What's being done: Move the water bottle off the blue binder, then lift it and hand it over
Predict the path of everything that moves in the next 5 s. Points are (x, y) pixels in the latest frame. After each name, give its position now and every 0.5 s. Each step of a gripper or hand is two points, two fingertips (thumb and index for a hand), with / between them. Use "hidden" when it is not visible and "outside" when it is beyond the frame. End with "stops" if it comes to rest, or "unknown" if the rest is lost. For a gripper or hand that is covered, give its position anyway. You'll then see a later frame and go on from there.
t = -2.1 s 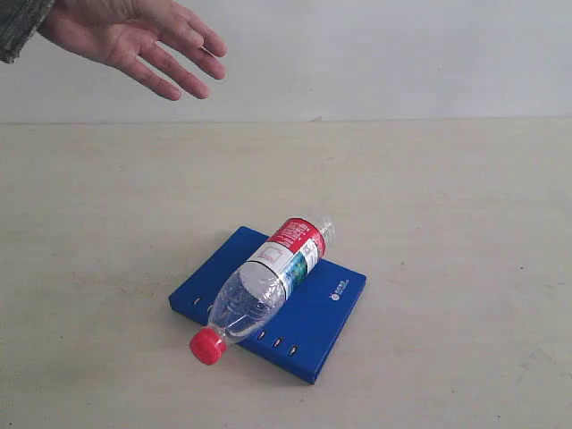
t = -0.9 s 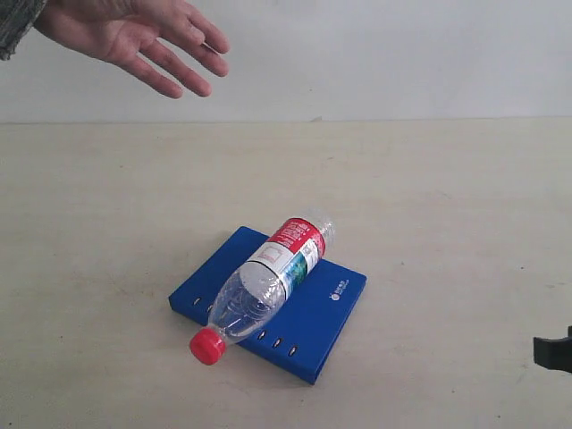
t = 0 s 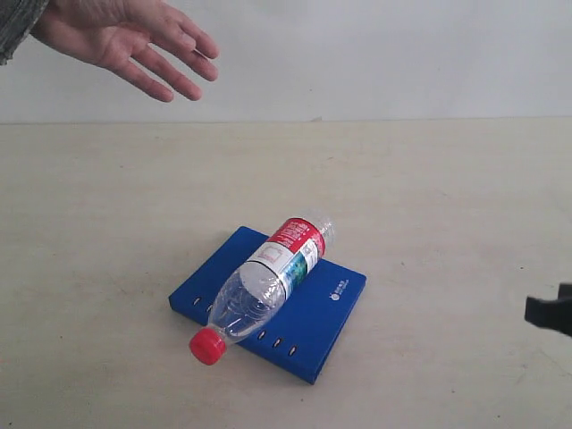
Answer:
human hand: (191, 46)/(214, 55) (202, 41)/(225, 49) (200, 41)/(223, 50) (197, 41)/(220, 51) (196, 42)/(219, 51) (197, 42)/(221, 51) (196, 45)/(220, 53) stops
robot's right gripper: (563, 293)/(563, 293) (515, 178)/(515, 178) (409, 249)/(409, 249) (368, 249)/(391, 197) (266, 237)/(281, 191) (300, 235)/(325, 201) (340, 196)/(376, 175) (412, 261)/(460, 260) (409, 255)/(455, 231) (353, 288)/(364, 230) (344, 300)/(357, 259)

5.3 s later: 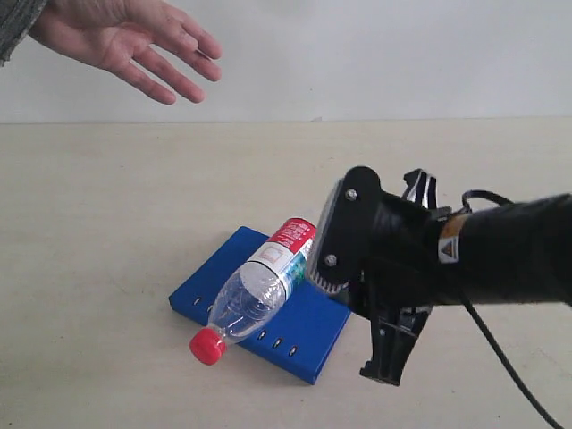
human hand: (194, 46)/(218, 55) (192, 45)/(215, 53) (189, 44)/(213, 52) (191, 46)/(214, 55) (193, 37)/(214, 50) (195, 40)/(210, 52) (196, 39)/(207, 52) (194, 31)/(206, 49) (192, 23)/(205, 46) (190, 17)/(203, 43) (189, 13)/(202, 42)
robot's right gripper: (337, 302)/(347, 261) (332, 218)/(343, 206) (296, 363)/(296, 362) (318, 293)/(332, 246) (290, 215)/(290, 213) (285, 213)/(285, 213) (289, 255)/(330, 189) (296, 284)/(278, 197) (267, 286)/(258, 198) (223, 278)/(256, 196) (222, 358)/(229, 258)

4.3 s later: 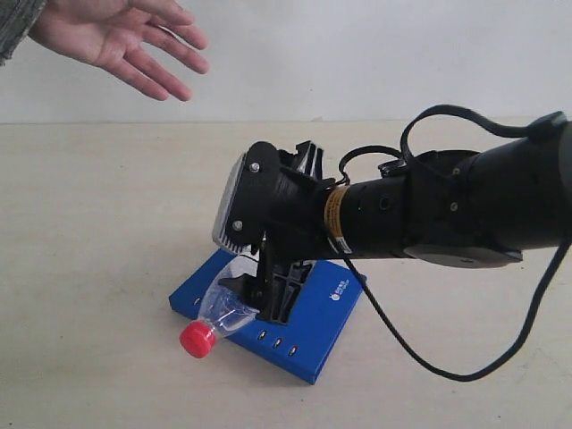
clear water bottle with red cap: (255, 276) (260, 280) (264, 282) (262, 279) (283, 267) (292, 259) (310, 251) (360, 237) (412, 219) (424, 210) (416, 214)
human hand: (190, 19)/(204, 44) (189, 14)/(202, 43) (189, 11)/(201, 42) (185, 14)/(196, 45) (182, 17)/(193, 47) (178, 17)/(189, 47) (175, 17)/(185, 47) (171, 16)/(183, 46) (168, 16)/(180, 45) (164, 18)/(175, 47) (160, 20)/(170, 47)
robot's right gripper: (226, 279)/(250, 192) (235, 301)/(257, 214) (239, 362)/(224, 260) (250, 386)/(223, 288) (259, 372)/(231, 292) (251, 350)/(240, 318) (234, 348)/(216, 281) (335, 326)/(320, 260) (367, 213)/(397, 156) (470, 223)/(528, 199) (452, 233)/(508, 215)

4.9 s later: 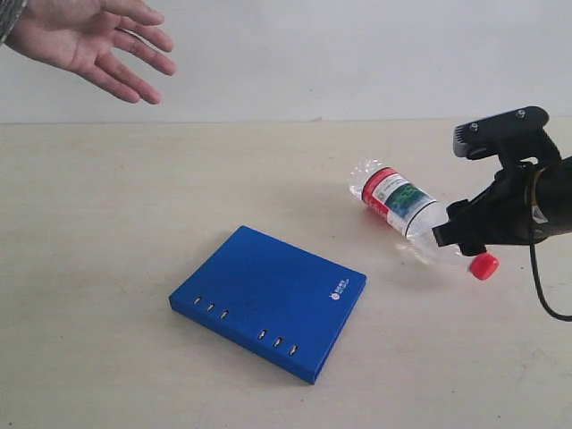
clear water bottle with red cap: (416, 214) (416, 210) (415, 206) (428, 201) (494, 193) (517, 196) (521, 198) (538, 206) (546, 211) (553, 216) (554, 217)
human hand: (160, 20)/(170, 47) (161, 20)/(171, 48) (162, 20)/(172, 48) (162, 20)/(172, 48) (161, 19)/(172, 48) (163, 16)/(174, 45) (171, 17)/(182, 46) (173, 19)/(183, 49) (178, 19)/(188, 49) (181, 17)/(193, 47) (182, 9)/(195, 33)
robot's right gripper: (453, 233)/(509, 215) (457, 274)/(512, 254) (445, 287)/(473, 276) (456, 261)/(481, 253) (529, 188)/(561, 181) (544, 168)/outside (536, 157)/(570, 150) (545, 146)/outside (561, 150)/outside (567, 145)/outside outside

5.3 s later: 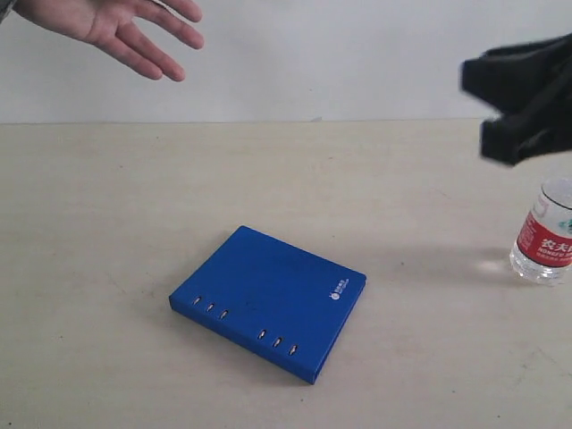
human hand: (183, 0)/(198, 17) (193, 0)/(210, 15) (201, 0)/(219, 12) (206, 0)/(225, 8) (209, 0)/(228, 8) (218, 0)/(237, 5) (228, 0)/(246, 2) (236, 0)/(254, 0) (233, 0)/(251, 0) stops
robot's left gripper: outside outside outside outside outside outside outside (4, 100)/(6, 101) (147, 259)/(150, 259) (174, 291)/(177, 289) (171, 323)/(197, 307)
robot's right gripper: (448, 83)/(458, 77) (535, 62)/(535, 62) outside (489, 198)/(489, 198) (393, 242)/(393, 242) (368, 198)/(368, 198) (344, 199)/(344, 199) (339, 181)/(339, 181) (352, 221)/(352, 221) (360, 209)/(360, 209) (351, 236)/(384, 222)

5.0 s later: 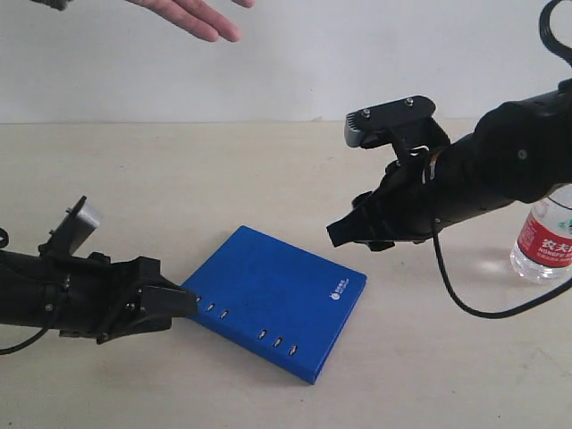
blue binder: (271, 302) (271, 302) (271, 302) (271, 302) (271, 302) (273, 312) (273, 315) stops
robot's left gripper: (171, 319)/(196, 304) (174, 321)/(202, 303) (179, 297)/(206, 279) (178, 296)/(205, 279) (178, 296)/(205, 279) (178, 296)/(205, 279) (178, 296)/(205, 279) (178, 296)/(205, 279) (182, 295)/(209, 278) stops
robot's right gripper: (351, 236)/(385, 222) (350, 254)/(370, 244) (332, 250)/(363, 232) (321, 247)/(350, 229) (322, 261)/(350, 242) (336, 272)/(345, 264) (297, 280)/(306, 272) (339, 265)/(372, 258) (330, 283)/(357, 277) (328, 263)/(360, 266) (326, 296)/(355, 299)

